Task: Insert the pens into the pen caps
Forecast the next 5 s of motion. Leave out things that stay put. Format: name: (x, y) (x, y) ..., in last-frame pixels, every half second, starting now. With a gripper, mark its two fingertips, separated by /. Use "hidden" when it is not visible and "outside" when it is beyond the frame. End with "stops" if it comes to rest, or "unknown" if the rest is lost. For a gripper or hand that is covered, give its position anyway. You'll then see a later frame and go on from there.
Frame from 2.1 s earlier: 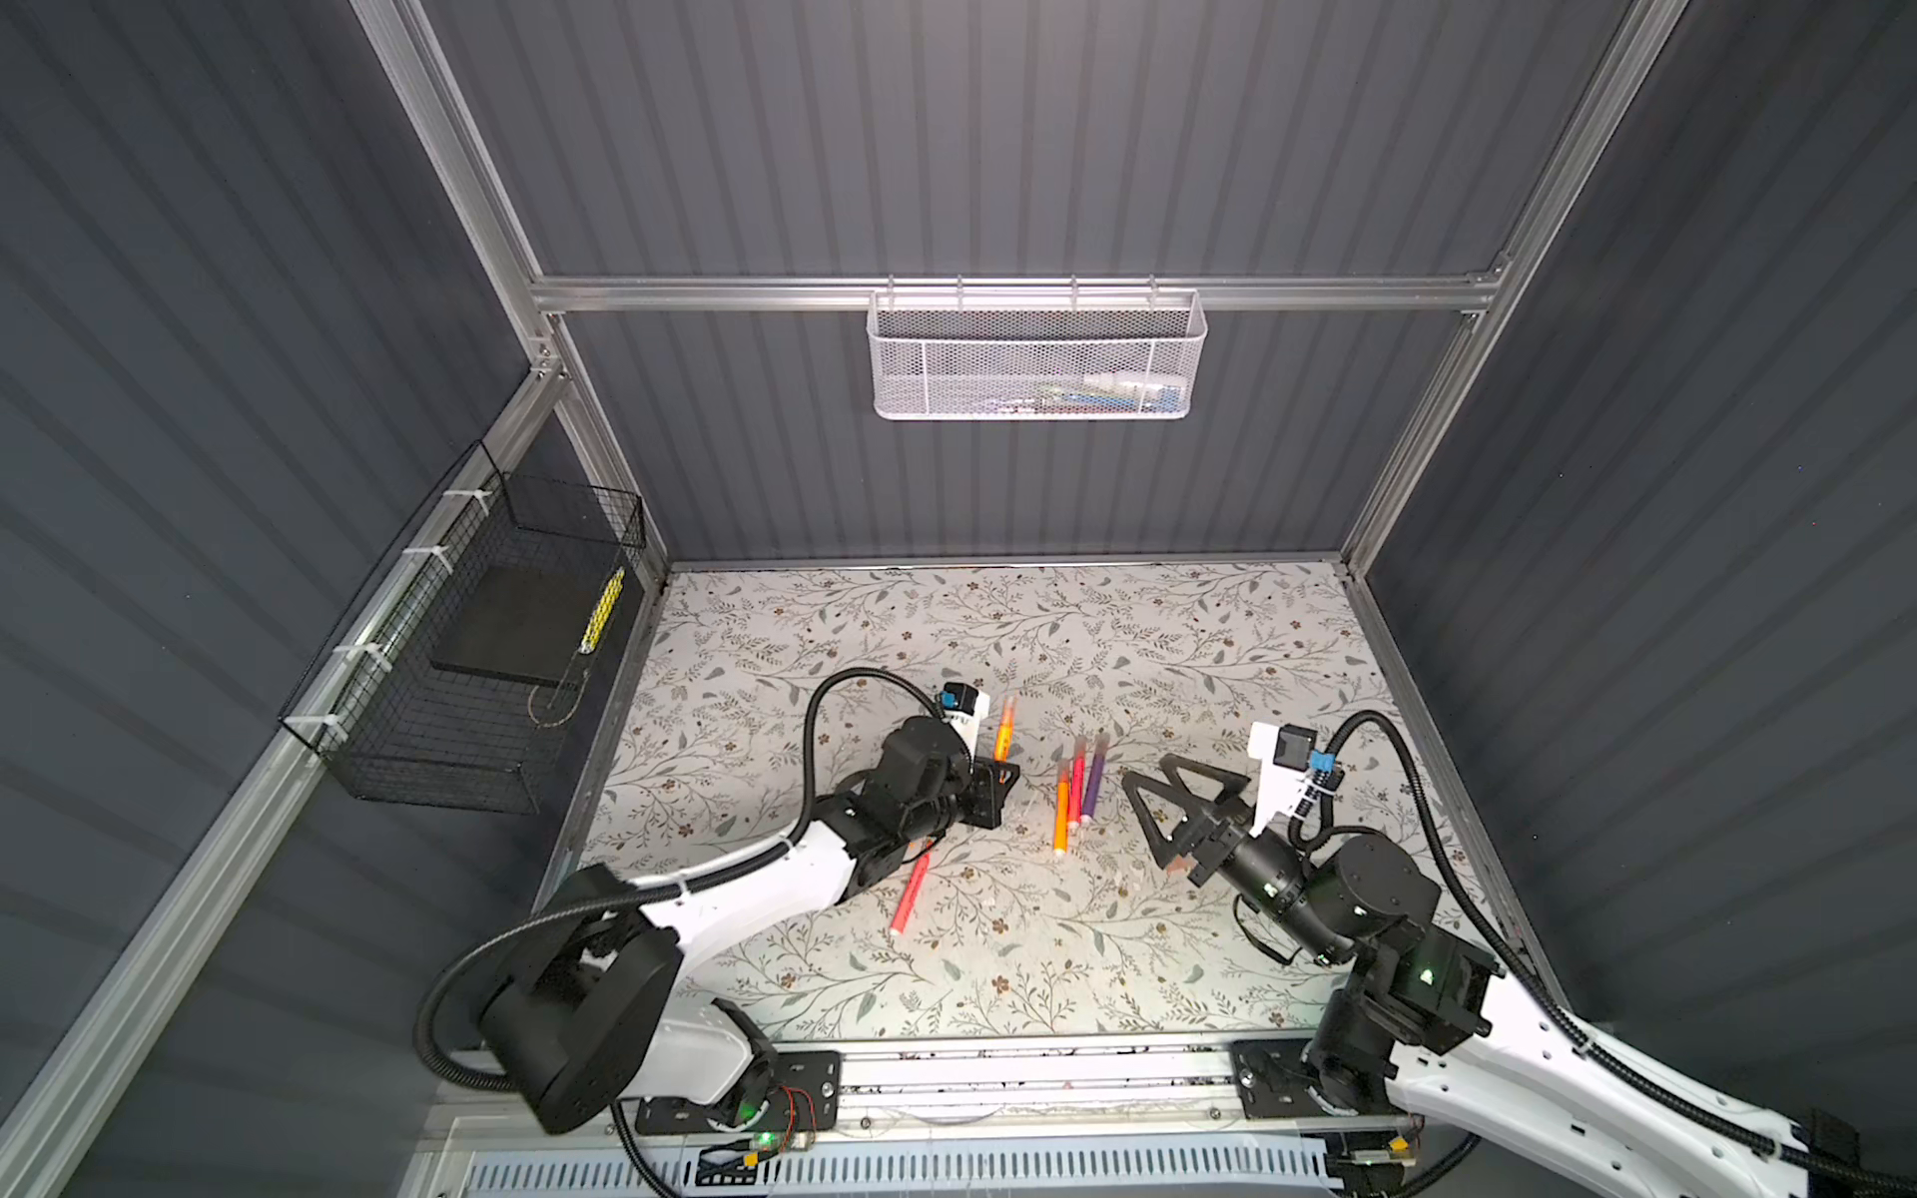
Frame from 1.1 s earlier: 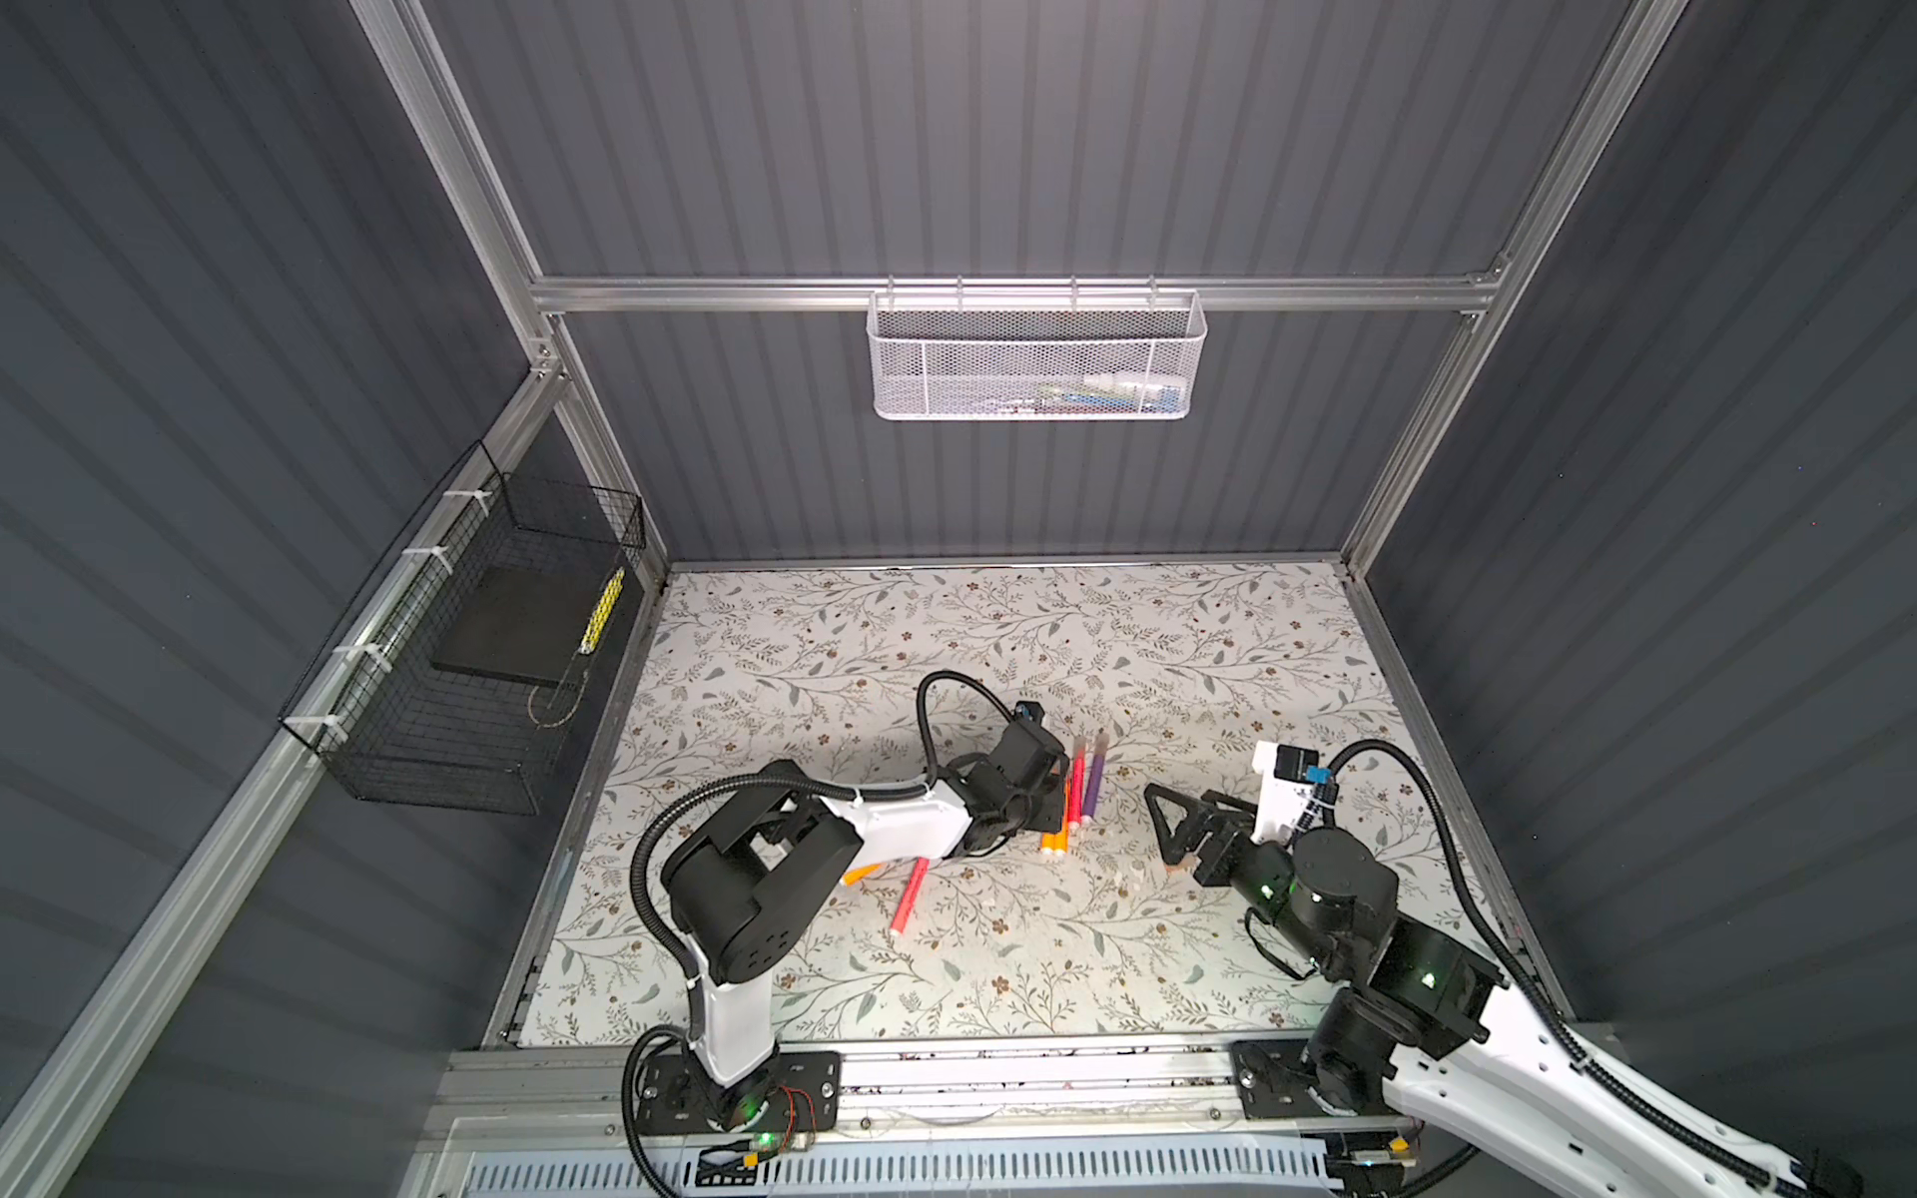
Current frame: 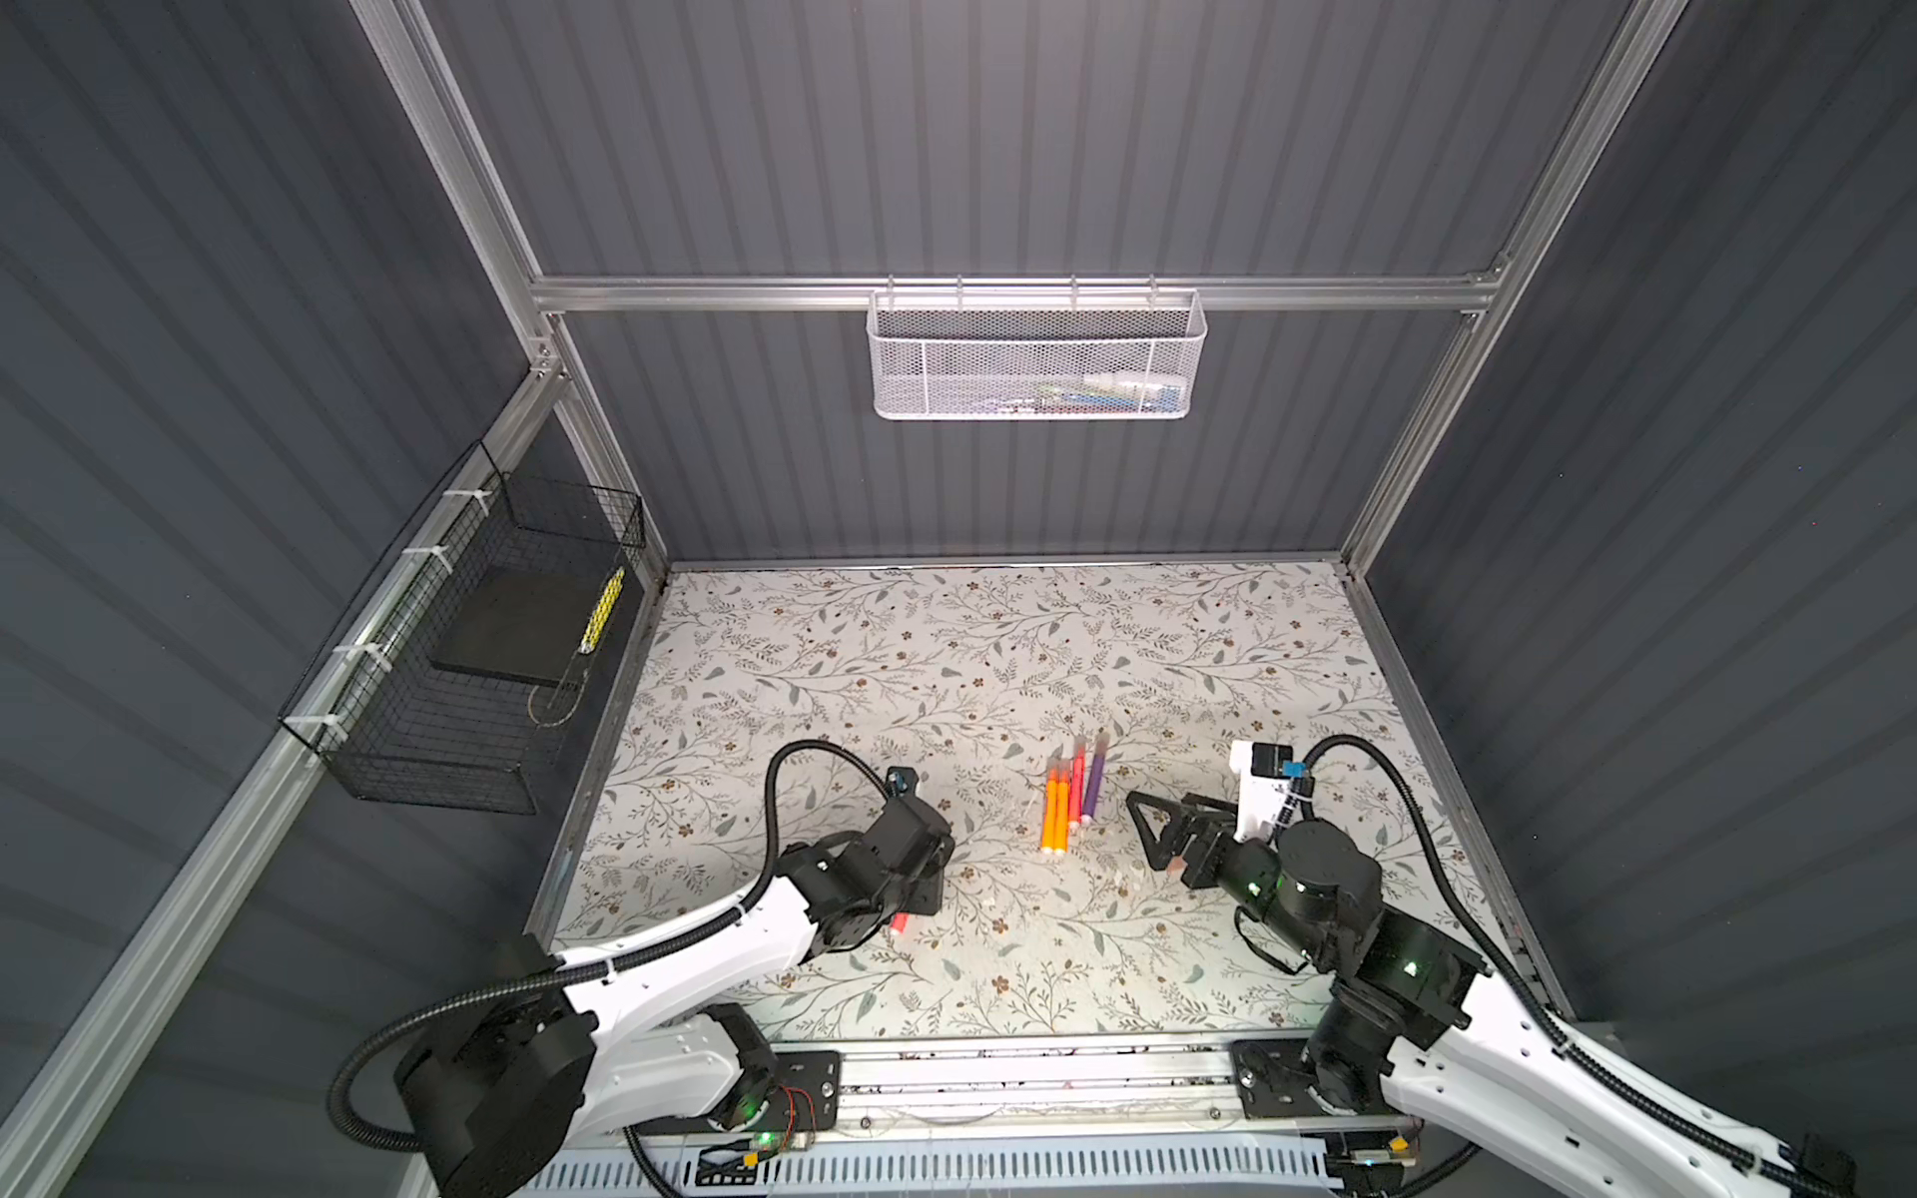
pink pen: (911, 887) hidden hidden hidden (1051, 794) (1068, 808) stops
robot's left gripper: (898, 864)/(938, 869) (903, 889)/(934, 893) (903, 908)/(922, 911) (950, 884)/(960, 886) (1038, 821)/(1048, 824) (1057, 834)/(1066, 838) (1061, 842)/(1069, 846) (1057, 841)/(1080, 853) (1064, 840)/(1077, 846) (1069, 835)/(1078, 839) (1080, 848)/(1089, 853)
robot's right gripper: (1130, 796)/(1181, 797) (1127, 796)/(1178, 797) (1129, 795)/(1179, 796) (1136, 793)/(1180, 797) (1058, 814)/(1099, 818) (1046, 791)/(1076, 797) (1056, 778)/(1073, 783) (1056, 783)/(1061, 784) (1042, 790)/(1047, 792) (1043, 784)/(1058, 788) (1078, 771)/(1098, 779)

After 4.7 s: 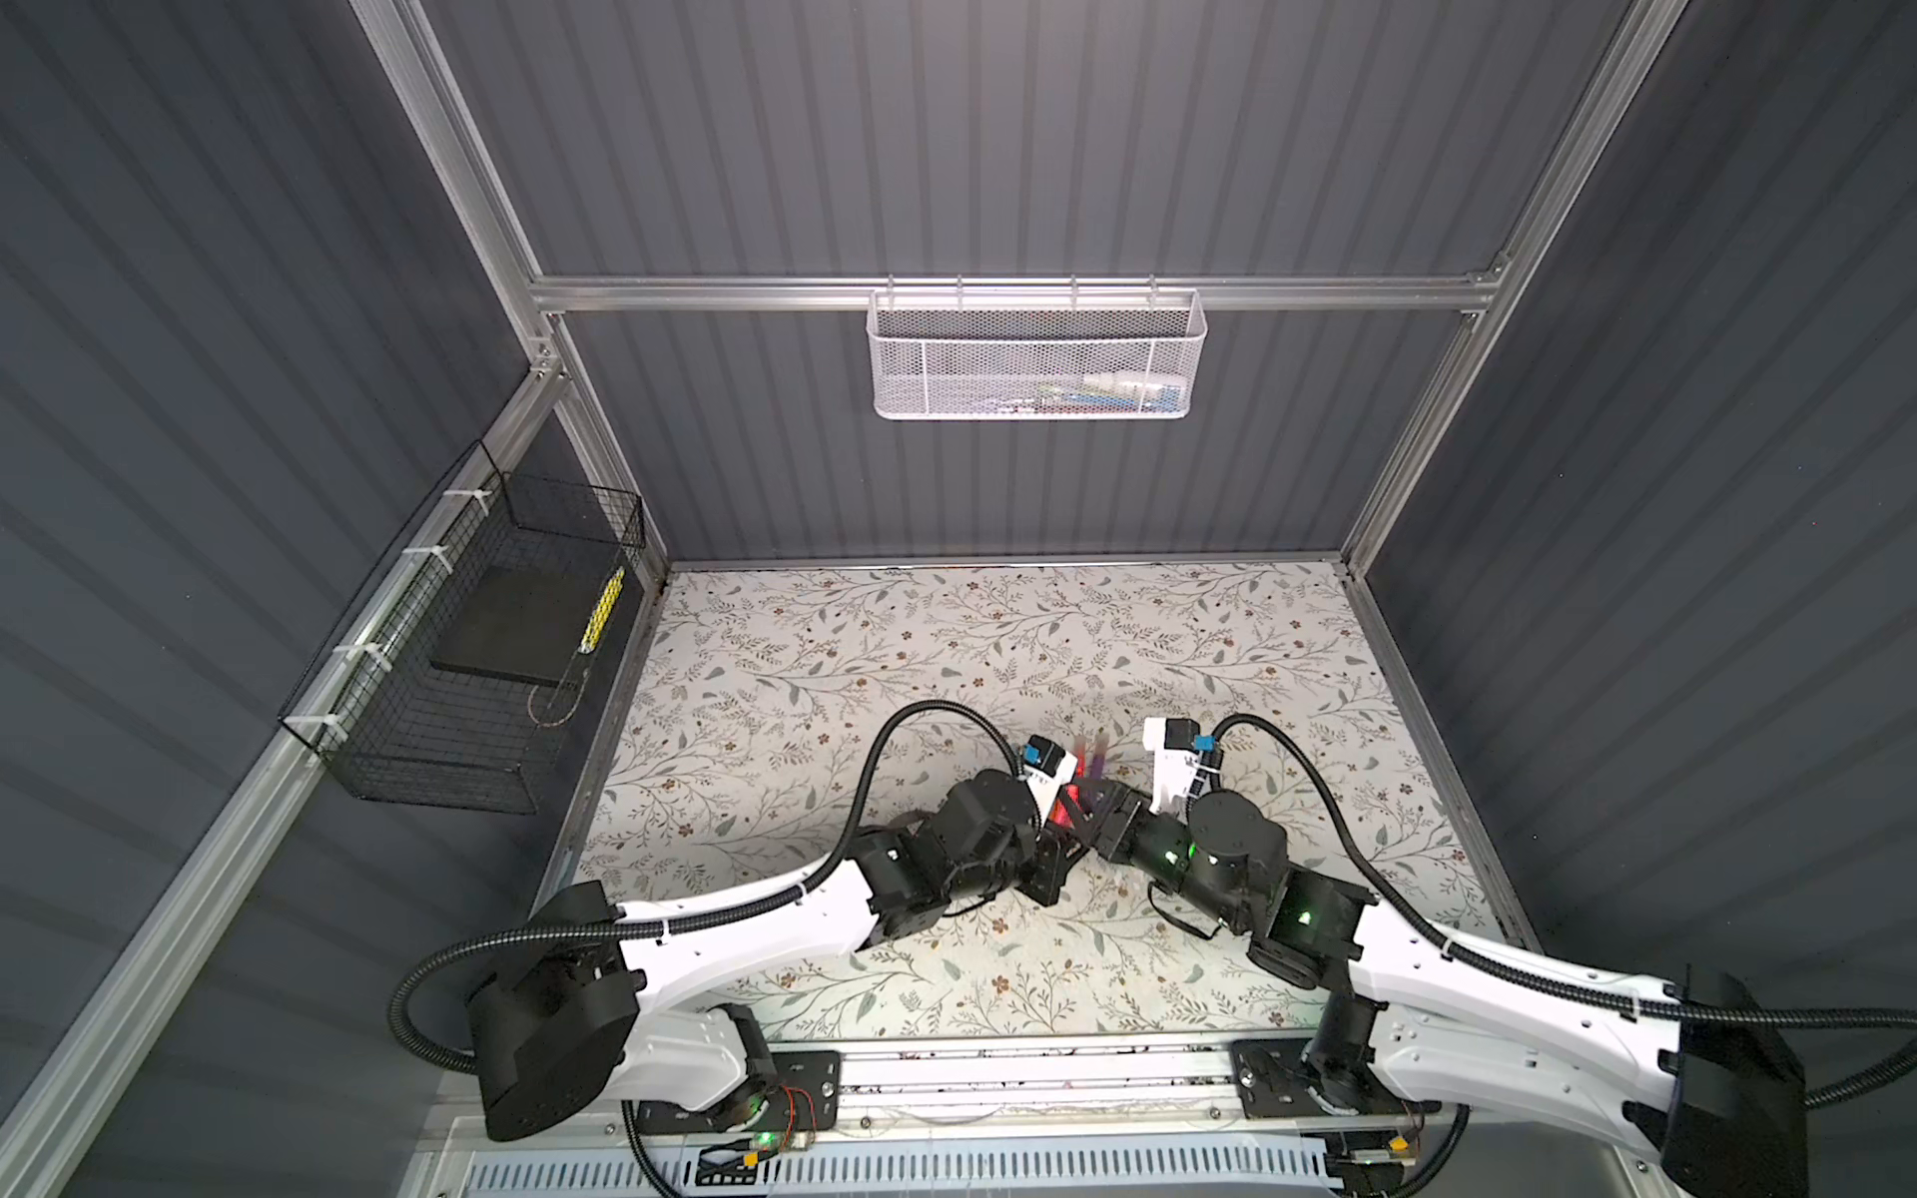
pink pen: (1063, 806) (1072, 803) (1072, 809) (1072, 811) (1018, 754) (982, 734) stops
robot's left gripper: (1080, 842)/(1089, 847) (1081, 849)/(1089, 854) (1080, 852)/(1089, 857) (1070, 842)/(1080, 848) (1044, 815)/(1053, 819) (974, 754)/(983, 755) stops
robot's right gripper: (1055, 778)/(1070, 783) (1070, 776)/(1089, 783) (1051, 788)/(1056, 789) (1051, 788)/(1057, 790) (1067, 777)/(1096, 788) (1175, 810)/(1213, 830) (1178, 858)/(1213, 873) (1167, 846)/(1198, 860) stops

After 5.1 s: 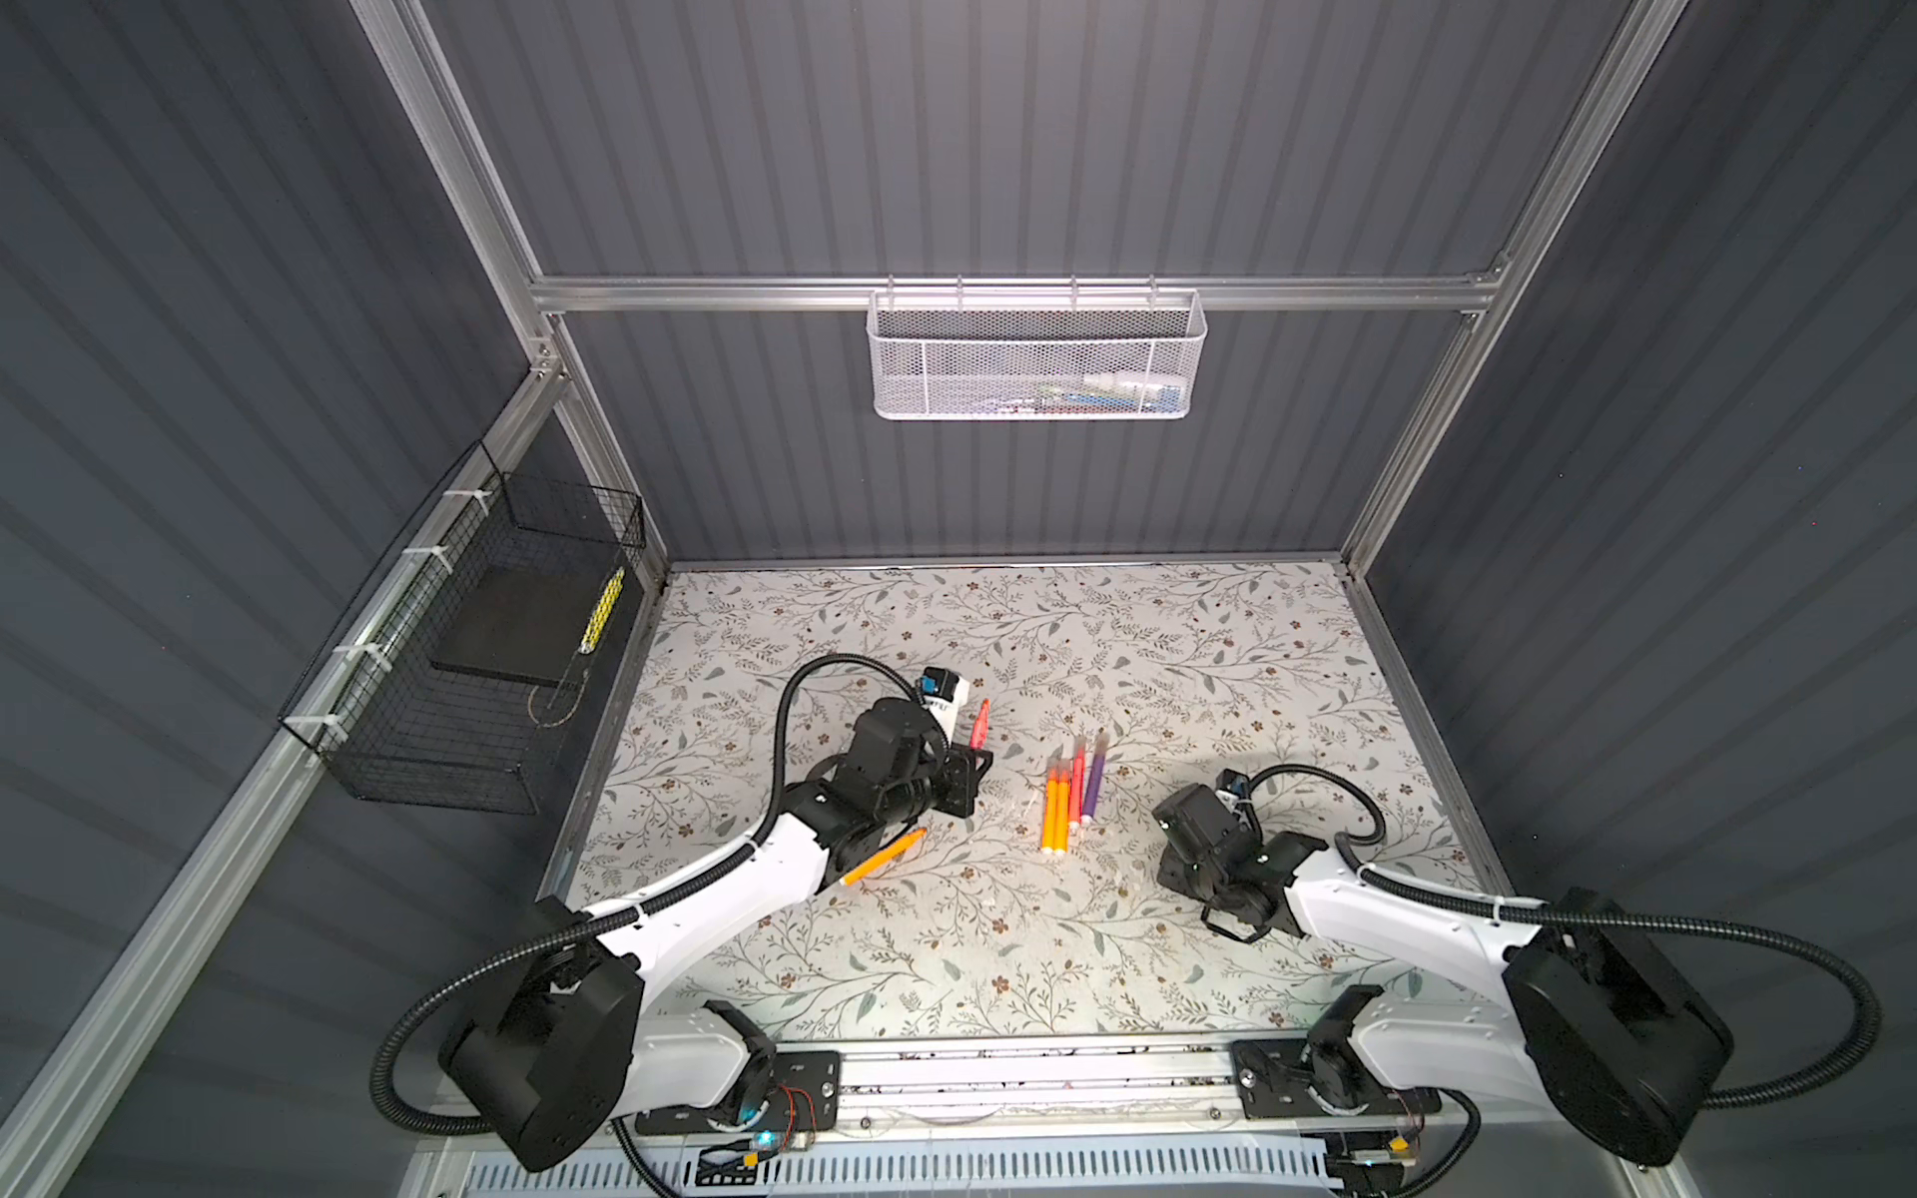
pink pen: (977, 743) (977, 743) (1040, 784) (1087, 815) (1087, 815) (1087, 815) (1087, 815) (1085, 812) (1082, 812) stops
translucent pink pen cap: hidden hidden hidden (1167, 747) (1130, 745) (1123, 746) (1118, 748) (1115, 751) (1109, 760) (1096, 768) (1093, 772)
robot's left gripper: (981, 757)/(991, 759) (982, 757)/(992, 760) (1045, 791)/(1053, 796) (1094, 831)/(1100, 840) (1097, 832)/(1102, 840) (1095, 829)/(1100, 837) (1094, 828)/(1100, 836) (1092, 824)/(1098, 833) (1090, 825)/(1097, 832) (1080, 823)/(1086, 829) (1075, 827)/(1080, 833)
robot's right gripper: (1175, 856)/(1191, 863) (1182, 852)/(1190, 855) (1204, 798)/(1211, 802) (1170, 742)/(1174, 744) (1128, 737)/(1132, 738) (1127, 736)/(1130, 737) (1120, 737)/(1124, 738) (1120, 742)/(1124, 743) (1111, 753)/(1114, 754) (1096, 763)/(1100, 764) (1089, 766)/(1093, 766)

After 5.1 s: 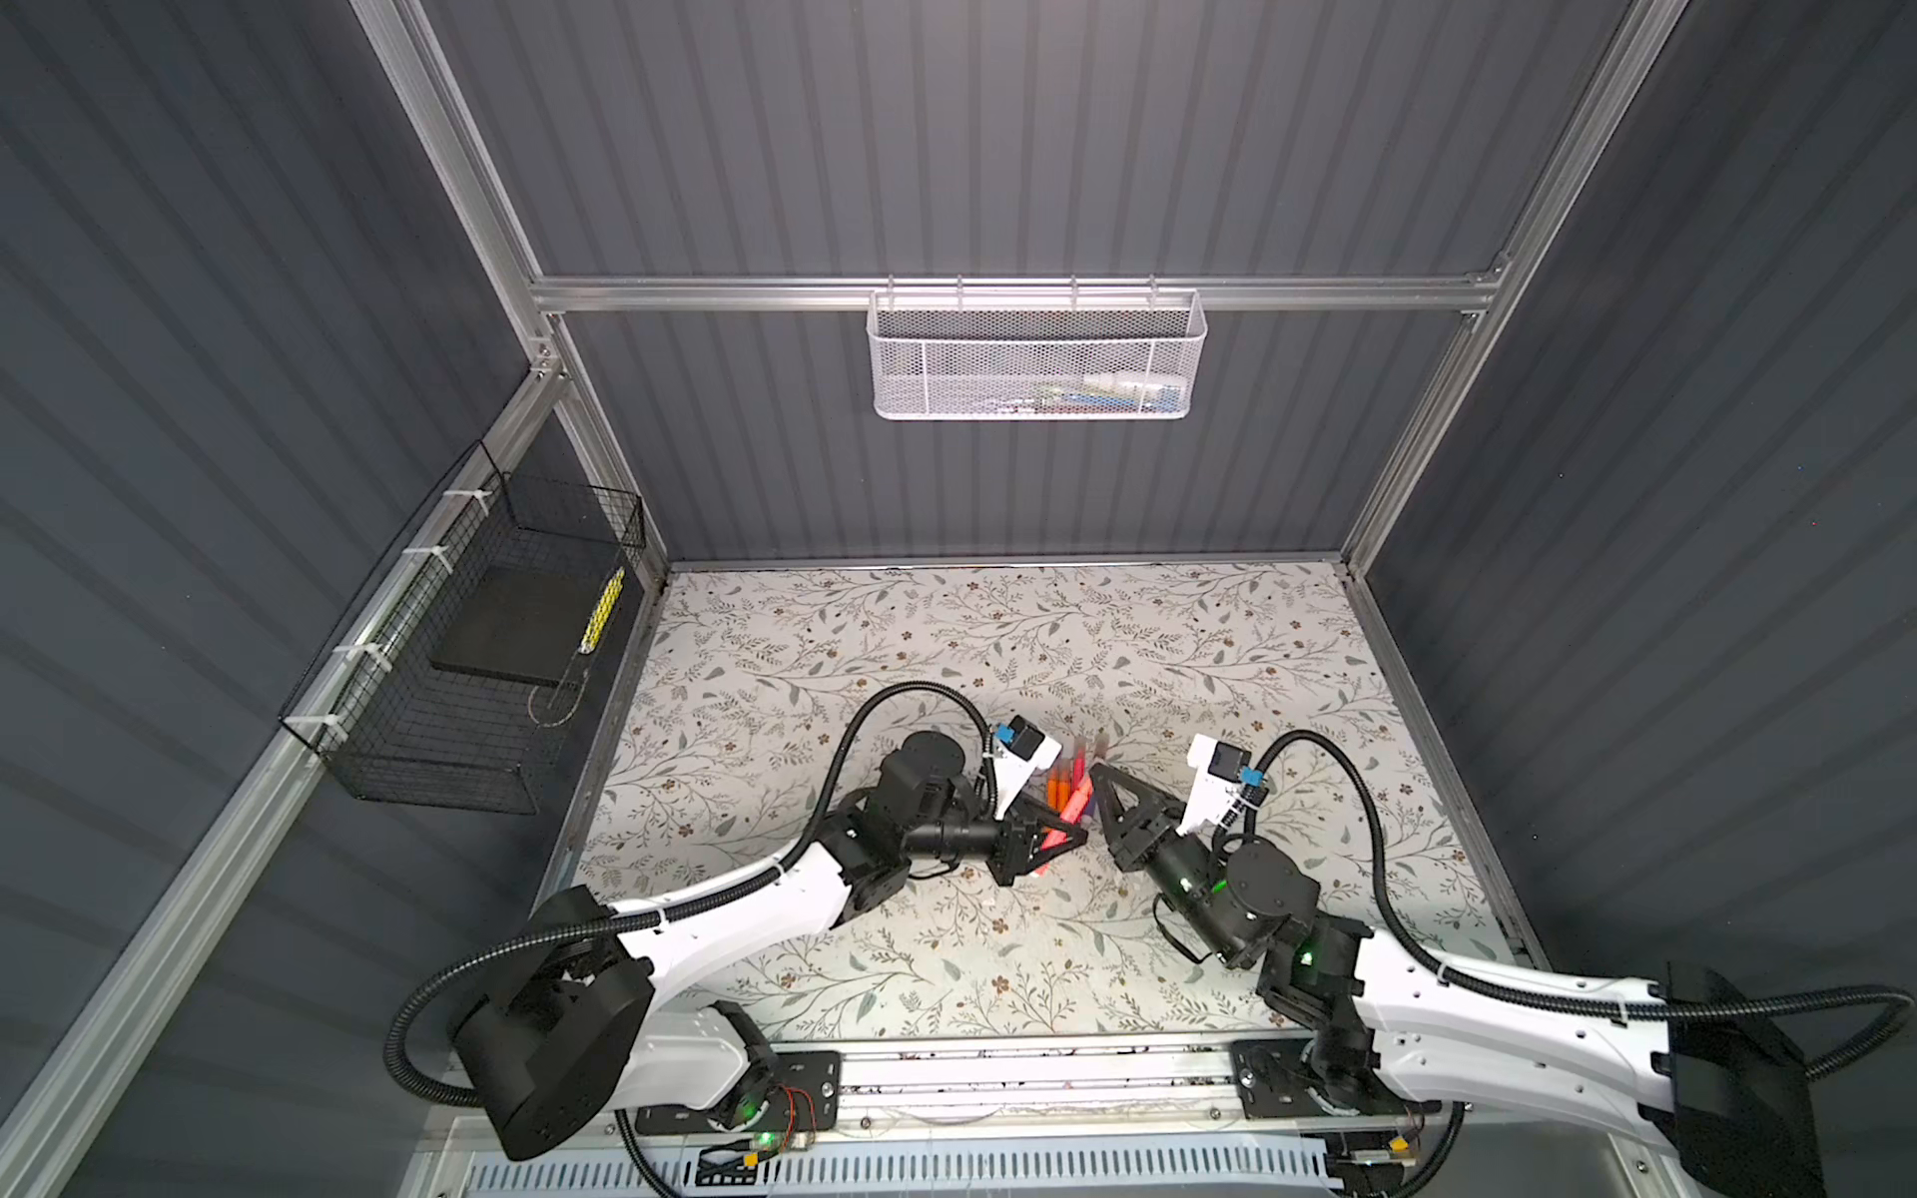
pink pen: (1069, 812) (1057, 797) (1068, 810) (1069, 812) (1069, 812) (1053, 830) (1023, 842) (1020, 803) (1039, 795) stops
translucent pink pen cap: (1093, 773) (1081, 755) (1089, 768) (1090, 770) (1090, 770) (1074, 788) (1042, 803) (1030, 767) hidden hidden hidden
robot's left gripper: (1077, 825)/(1082, 832) (1071, 806)/(1077, 812) (1078, 819)/(1084, 826) (1077, 821)/(1083, 828) (1078, 820)/(1084, 828) (1068, 849)/(1072, 855) (1015, 869)/(1022, 875) (1029, 793)/(1038, 797) (1035, 805)/(1044, 807) stops
robot's right gripper: (1092, 767)/(1099, 767) (1091, 776)/(1110, 774) (1094, 742)/(1118, 744) (1072, 746)/(1090, 746) (1074, 743)/(1080, 743) (1059, 776)/(1064, 775) (1007, 804)/(1013, 805) (1085, 794)/(1110, 807) (1260, 746)/(1310, 781) (1320, 748)/(1387, 798) (1314, 747)/(1381, 798)

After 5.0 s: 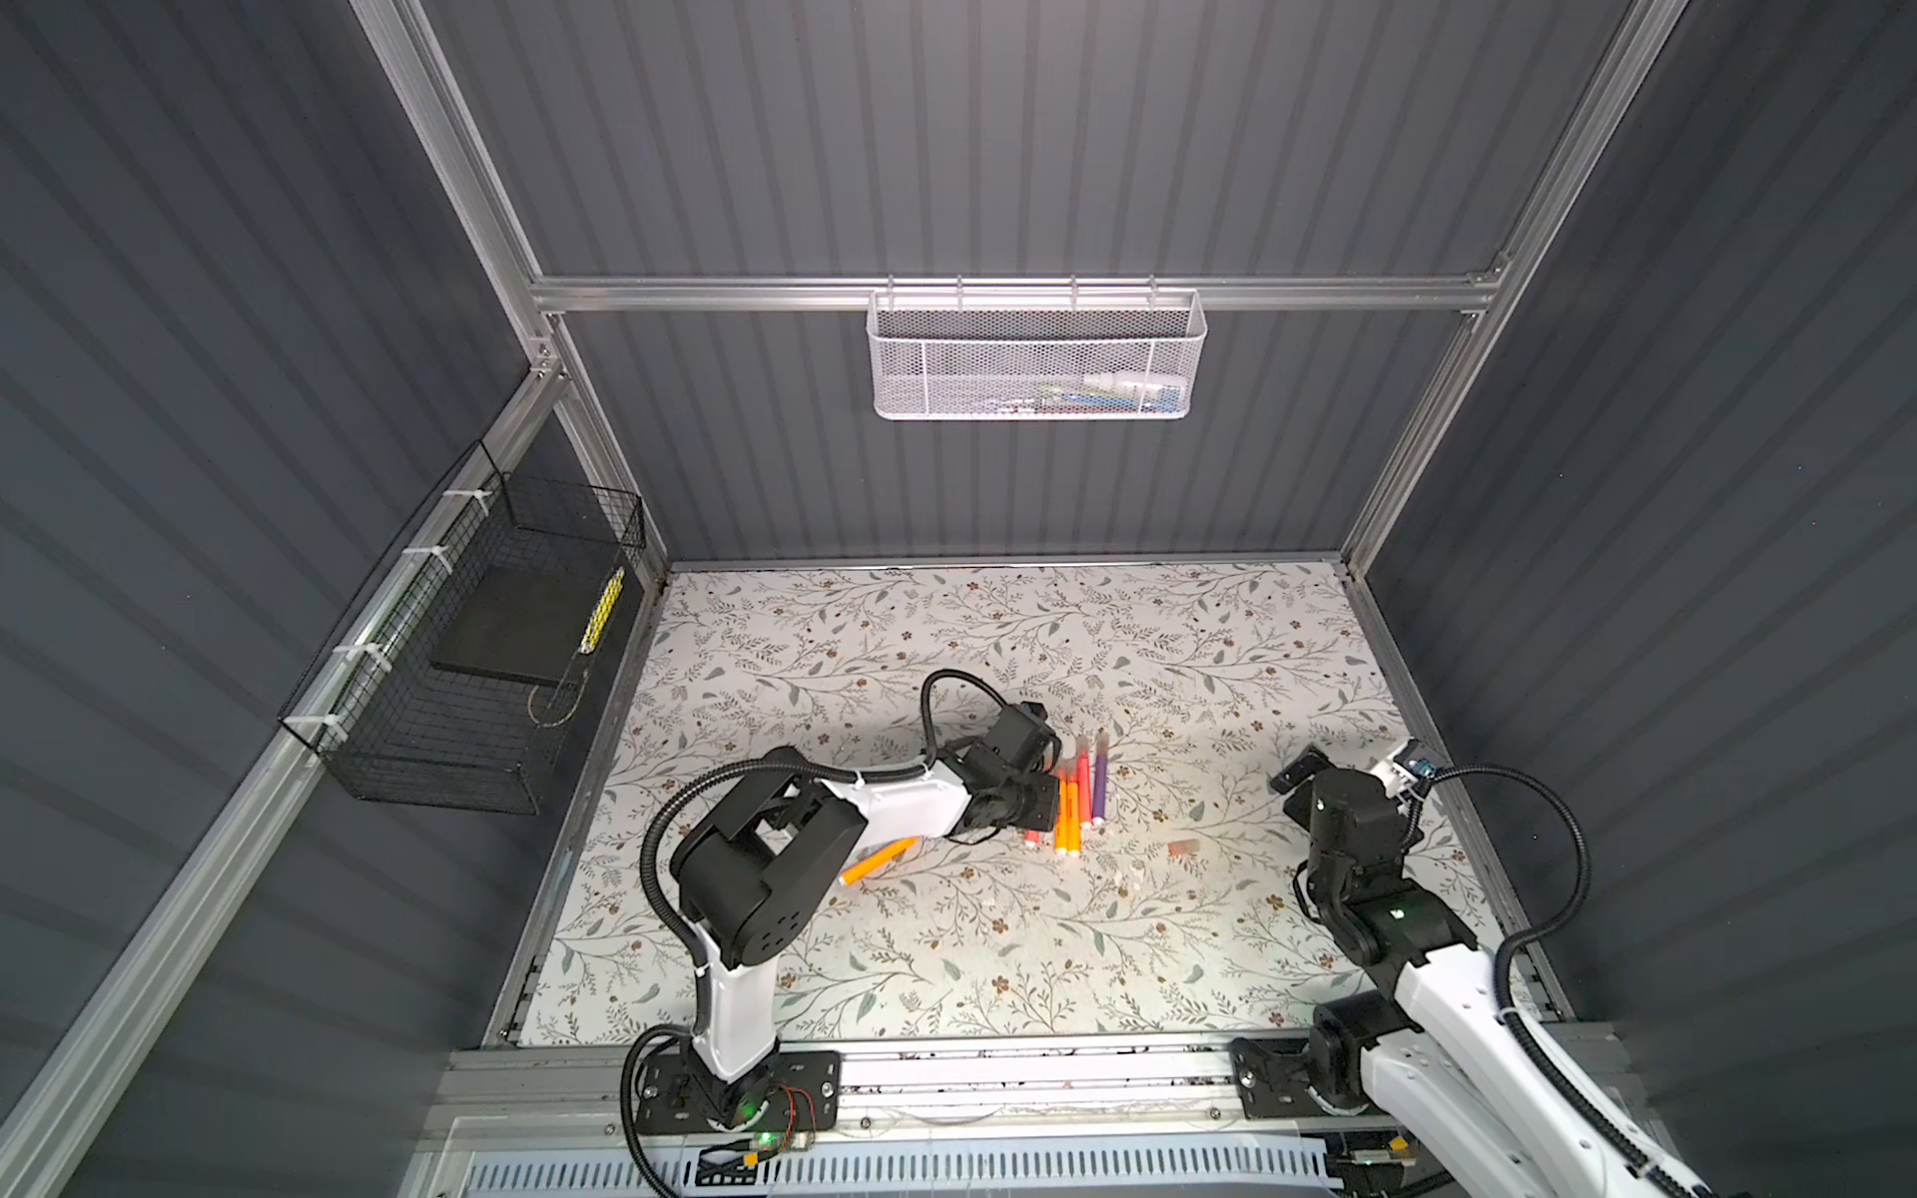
orange pen: (884, 857) (884, 857) hidden (884, 863) (889, 863) (895, 861) (942, 779) (1009, 752) (1057, 776) (1078, 791) (1081, 797)
robot's left gripper: (1035, 801)/(1052, 804) (991, 785)/(1029, 795) (877, 813)/(929, 819) (869, 850)/(920, 854) (871, 869)/(913, 873) (885, 871)/(898, 872) (929, 807)/(939, 807) (1025, 764)/(1034, 767) (1050, 784)/(1058, 789) (1079, 798)/(1086, 804) (1085, 808)/(1091, 814)
robot's right gripper: (1314, 747)/(1381, 798) (1314, 747)/(1381, 798) (1313, 746)/(1380, 797) (1313, 749)/(1380, 800) (1313, 749)/(1379, 800) (1313, 749)/(1379, 800) (1284, 747)/(1345, 791) (1128, 748)/(1173, 763) (1097, 759)/(1137, 770) (1079, 749)/(1107, 758) (1082, 756)/(1091, 759)

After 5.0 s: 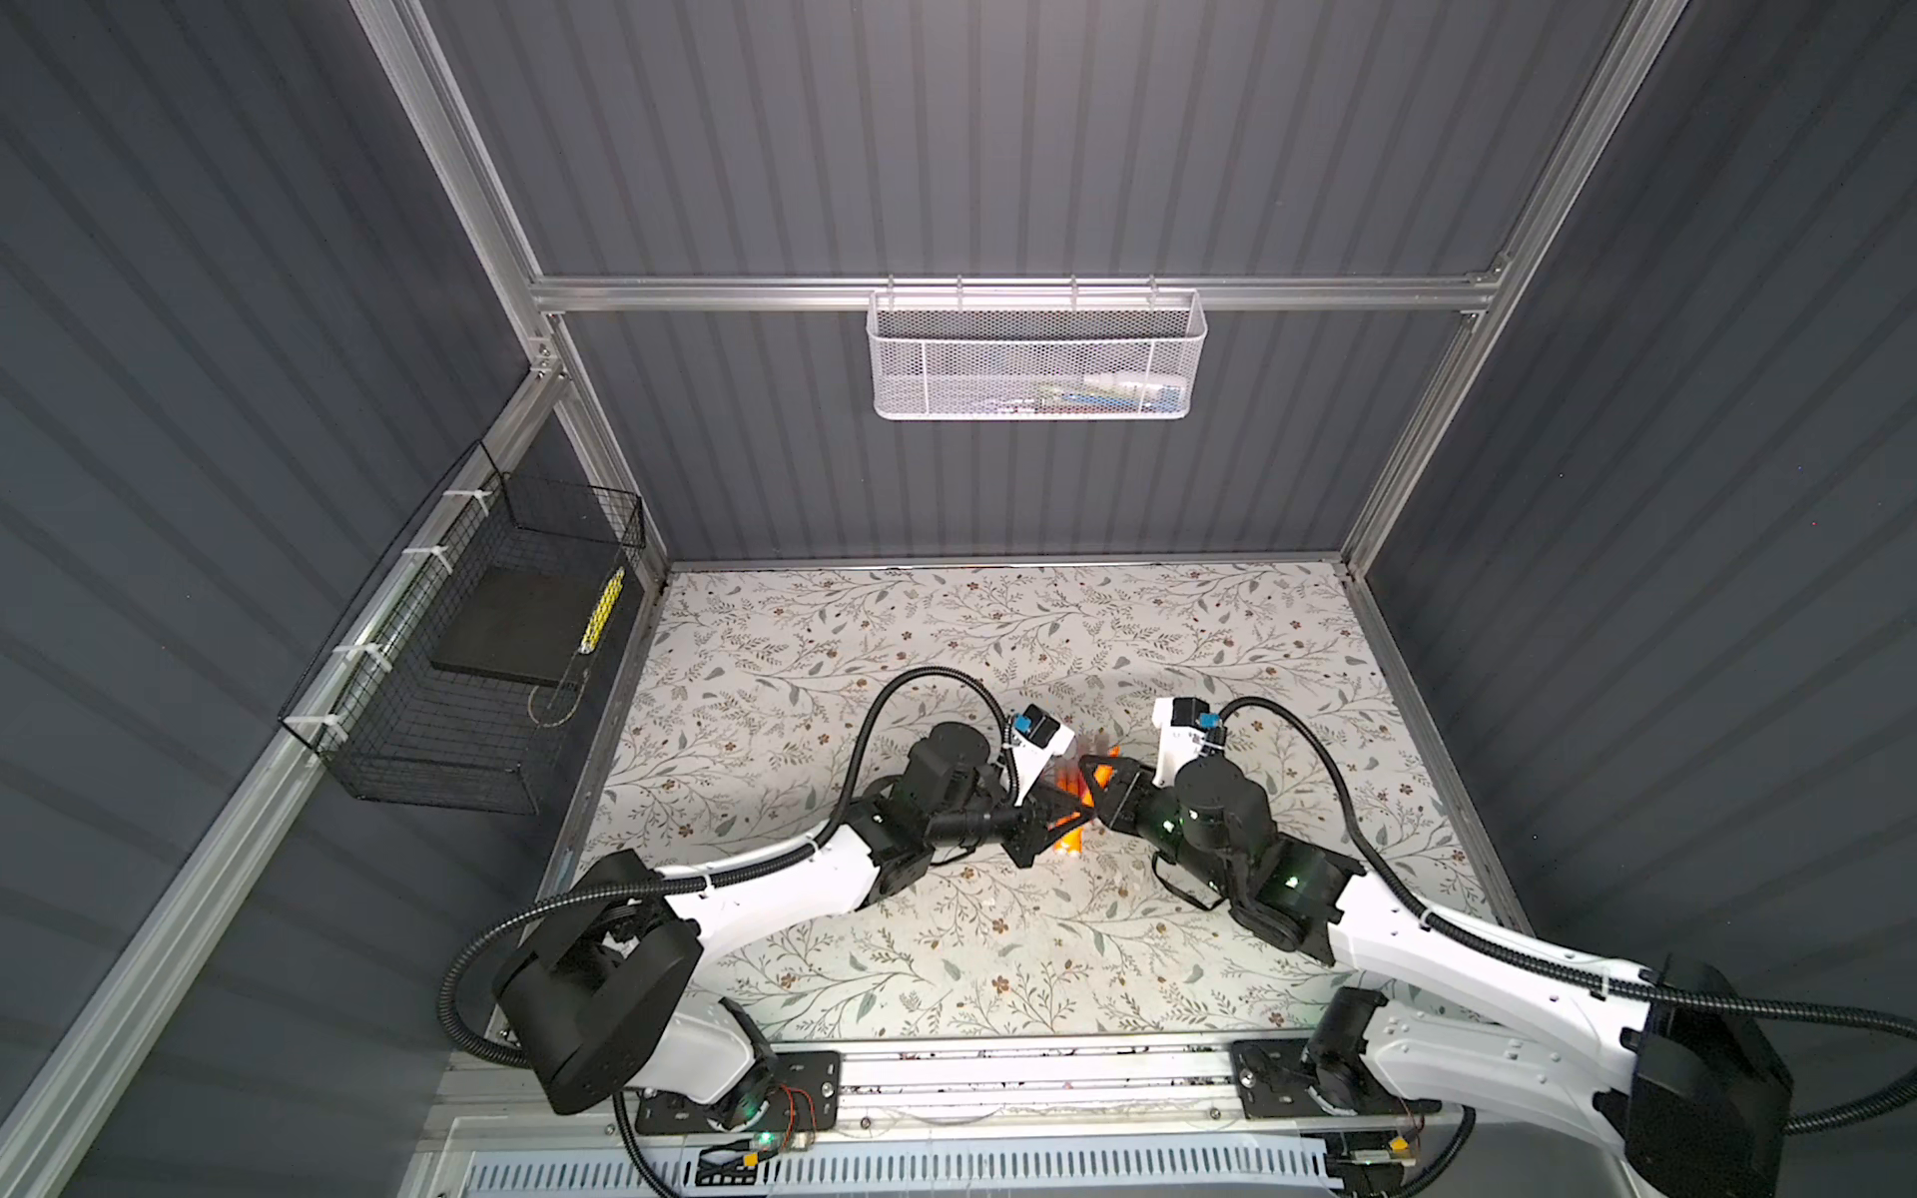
orange pen: (1081, 797) (1081, 799) (1081, 795) (1064, 781) (987, 739) (977, 735) (983, 743) (988, 748) (988, 749) (991, 749) (1040, 781)
robot's left gripper: (1085, 808)/(1091, 814) (1081, 803)/(1097, 821) (1086, 808)/(1093, 815) (1052, 779)/(1061, 785) (983, 755)/(994, 758) (979, 754)/(989, 757) (985, 760)/(996, 763) (986, 760)/(997, 764) (988, 762)/(999, 765) (991, 763)/(1001, 767) (1038, 790)/(1046, 795)
robot's right gripper: (1082, 756)/(1091, 759) (1082, 755)/(1088, 756) (1072, 761)/(1078, 763) (1086, 756)/(1115, 765) (1145, 824)/(1184, 840) (1155, 847)/(1197, 867) (1159, 839)/(1195, 858) (1154, 828)/(1183, 842) (1164, 827)/(1186, 836) (1169, 826)/(1178, 829) (1200, 790)/(1207, 793)

